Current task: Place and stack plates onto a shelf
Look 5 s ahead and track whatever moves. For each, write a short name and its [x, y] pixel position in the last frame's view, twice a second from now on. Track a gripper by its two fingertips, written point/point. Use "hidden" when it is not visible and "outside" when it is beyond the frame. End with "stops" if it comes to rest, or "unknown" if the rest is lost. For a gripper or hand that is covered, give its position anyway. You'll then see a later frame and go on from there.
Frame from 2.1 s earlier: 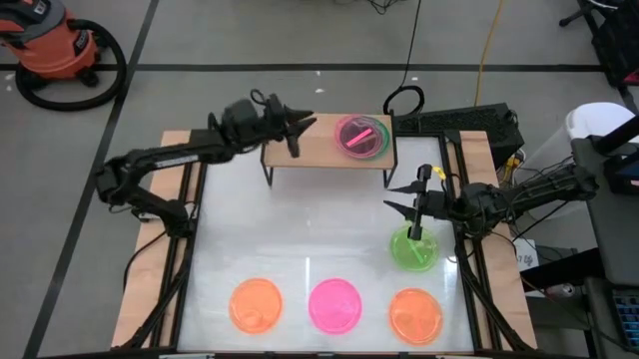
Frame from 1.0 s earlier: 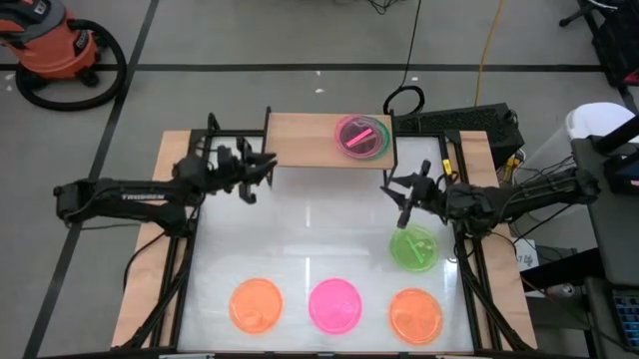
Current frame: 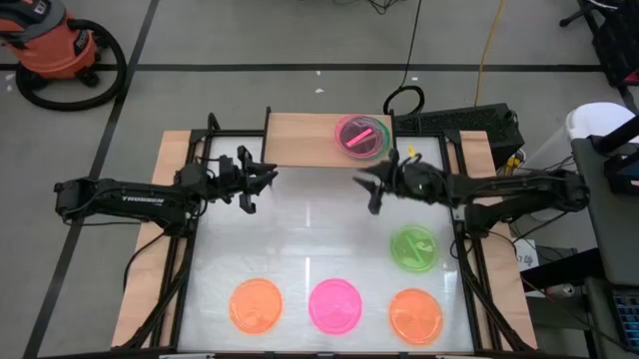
orange plate: [415, 316] [415, 316] [415, 316] [415, 316] [415, 316] [415, 316] [415, 316] [416, 317] [415, 317] [412, 318] [388, 288]
robot's left gripper: [277, 166]/[278, 172] [277, 166]/[278, 172] [278, 166]/[279, 173] [278, 166]/[278, 173] [275, 170]/[275, 178] [274, 171]/[274, 179] [280, 180]/[279, 187] [282, 189]/[281, 196] [282, 197]/[281, 204] stops
robot's right gripper: [354, 176]/[357, 169] [351, 137]/[355, 131] [362, 139]/[366, 134] [368, 146]/[371, 140] [379, 175]/[380, 167] [381, 216]/[381, 209] [380, 270]/[378, 263] [400, 300]/[396, 293] [399, 301]/[396, 294] [398, 298]/[397, 295] [396, 291]/[396, 291]

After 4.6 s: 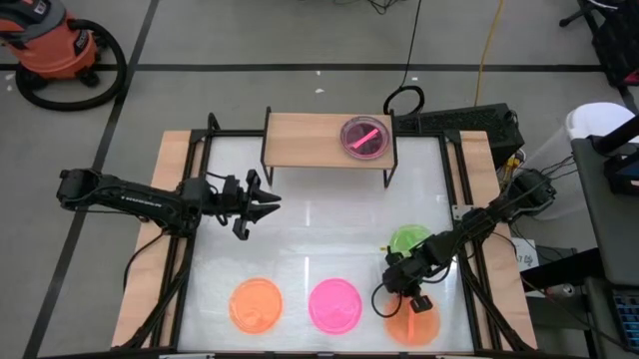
orange plate: [411, 318] [383, 280] [356, 242] [340, 203] [324, 163] [311, 132] [312, 137] [313, 143] stops
robot's left gripper: [282, 199]/[280, 207] [281, 198]/[280, 206] [262, 190]/[260, 198] [259, 185]/[259, 194] [259, 178]/[260, 186] [259, 176]/[260, 184] [267, 179]/[268, 187] [268, 180]/[269, 187] [285, 194]/[286, 202] [334, 226]/[333, 233] [319, 267]/[316, 273]
robot's right gripper: [398, 297]/[398, 296] [393, 284]/[393, 284] [363, 202]/[363, 202] [361, 110]/[361, 110] [329, 113]/[329, 113] [329, 118]/[329, 118] [330, 118]/[330, 118] [329, 116]/[331, 114] [346, 140]/[347, 137] [387, 163]/[387, 160] [389, 173]/[390, 170]

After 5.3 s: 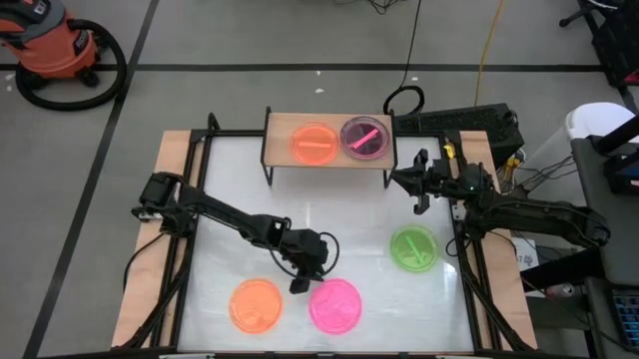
pink plate: [334, 306] [335, 307] [336, 307] [336, 308] [329, 309] [331, 274] [325, 186] [319, 155] [314, 137] [310, 143] [310, 143]
robot's left gripper: [324, 275]/[323, 282] [320, 281]/[320, 287] [320, 285]/[320, 291] [322, 286]/[322, 291] [324, 285]/[324, 286] [326, 257]/[326, 257] [308, 153]/[308, 153] [297, 124]/[297, 124] [294, 121]/[295, 122] [293, 114]/[295, 117] [274, 131]/[275, 137]

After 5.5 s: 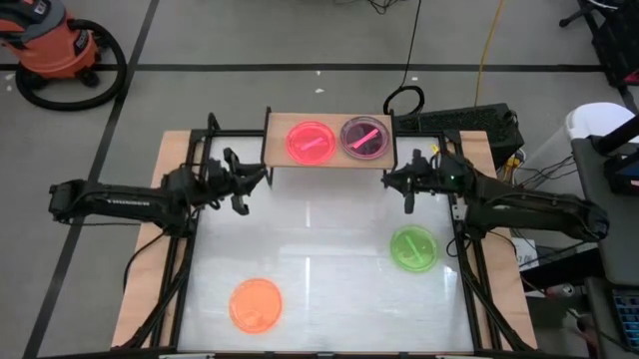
green plate: [414, 248] [414, 248] [414, 249] [414, 249] [414, 249] [414, 249] [405, 249] [376, 241] [343, 197] [323, 131] [310, 130]
robot's right gripper: [381, 179]/[382, 176] [382, 196]/[382, 193] [405, 232]/[405, 229] [404, 230]/[404, 223] [402, 229]/[403, 221] [402, 231]/[403, 224] [402, 228]/[402, 227] [384, 219]/[384, 219] [348, 186]/[348, 186] [350, 109]/[350, 109] [325, 112]/[325, 112]

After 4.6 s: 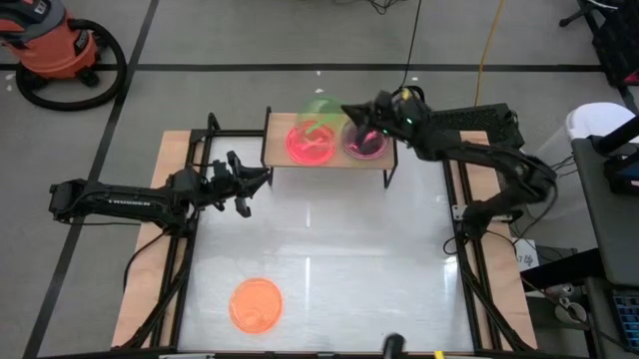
green plate: [321, 118] [308, 133] [310, 143] stops
robot's left gripper: [270, 169]/[271, 174] [270, 170]/[272, 175] [270, 170]/[272, 175] [273, 175]/[274, 181] [274, 181]/[275, 186] [292, 206]/[293, 211] [272, 243]/[271, 248] [263, 276]/[263, 281] [264, 277]/[263, 282] [264, 279]/[262, 285] [265, 275]/[263, 288]
robot's right gripper: [343, 106]/[343, 106] [325, 115]/[325, 115] [324, 119]/[326, 117] [328, 129]/[329, 123] [351, 182]/[352, 175] [355, 190]/[356, 183] [355, 190]/[356, 184] [355, 191]/[356, 185] [355, 198]/[355, 191] stops

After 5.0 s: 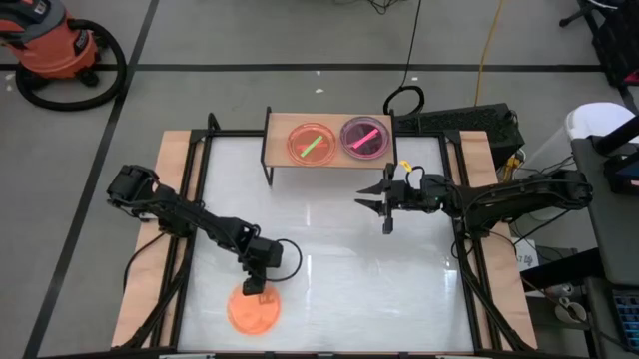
orange plate: [254, 307] [259, 304] [272, 281] [317, 179] [316, 134] [313, 136] [313, 147] stops
robot's left gripper: [265, 275]/[263, 288] [265, 278]/[264, 284] [276, 266]/[276, 266] [311, 155]/[311, 155] [292, 113]/[292, 113] [296, 121]/[296, 121] [294, 120]/[298, 124] [284, 109]/[287, 116] [268, 137]/[269, 143] [238, 163]/[239, 168] [244, 179]/[245, 184]
robot's right gripper: [355, 199]/[355, 192] [355, 199]/[355, 193] [360, 197]/[360, 191] [368, 203]/[368, 196] [368, 203]/[368, 196] [368, 203]/[368, 196] [367, 204]/[367, 197] [378, 195]/[379, 189] [395, 187]/[397, 181] [402, 186]/[404, 181] [397, 199]/[398, 193]

